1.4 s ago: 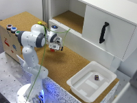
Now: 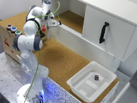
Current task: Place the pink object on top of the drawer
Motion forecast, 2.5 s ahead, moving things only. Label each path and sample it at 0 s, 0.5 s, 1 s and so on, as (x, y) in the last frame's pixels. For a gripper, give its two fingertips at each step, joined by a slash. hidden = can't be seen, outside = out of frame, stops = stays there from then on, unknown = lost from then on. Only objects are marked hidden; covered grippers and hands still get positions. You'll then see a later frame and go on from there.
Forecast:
gripper: (46, 27)/(43, 27) (37, 25)/(34, 25) (34, 24)/(31, 25) (33, 23)/(31, 24) (42, 22)/(35, 23) (56, 30)/(48, 28)

